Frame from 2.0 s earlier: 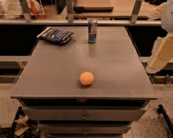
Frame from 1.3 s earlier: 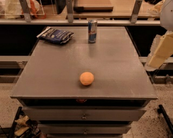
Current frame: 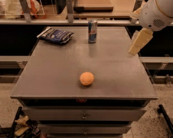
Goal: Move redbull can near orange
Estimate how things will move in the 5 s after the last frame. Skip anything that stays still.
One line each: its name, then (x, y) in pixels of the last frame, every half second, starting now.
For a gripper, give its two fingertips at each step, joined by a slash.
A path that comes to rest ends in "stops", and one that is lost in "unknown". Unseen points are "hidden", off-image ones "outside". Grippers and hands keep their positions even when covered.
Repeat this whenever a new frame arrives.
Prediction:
robot gripper: (129, 55)/(131, 16) (119, 49)/(125, 16) (114, 46)/(122, 17) (110, 44)/(120, 17) (102, 39)/(115, 15) (98, 37)/(112, 16) (95, 37)/(109, 17) (90, 39)/(104, 20) (86, 38)/(99, 22) (82, 36)/(93, 22) (81, 33)/(87, 25)

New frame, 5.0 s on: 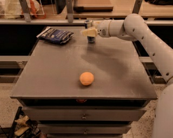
Red Bull can: (90, 31) (90, 30) (89, 27) (89, 30) (90, 39) (90, 41) (88, 41) (86, 45) (86, 49) (86, 54) (87, 57)
robot gripper: (81, 33)/(87, 25) (83, 30)/(87, 23) (83, 26)/(87, 20) (83, 29)/(87, 22) (84, 39)/(88, 30) (83, 42)/(87, 33) (82, 42)/(85, 33) (80, 45)/(84, 36) (79, 49)/(83, 40) (80, 55)/(83, 45) (81, 59)/(85, 49)

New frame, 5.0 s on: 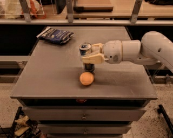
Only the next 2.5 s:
robot gripper: (81, 59)/(85, 49) (81, 60)/(85, 49) (81, 62)/(85, 49) (83, 64)/(87, 48) (92, 67)/(93, 46) (101, 71)/(99, 44)

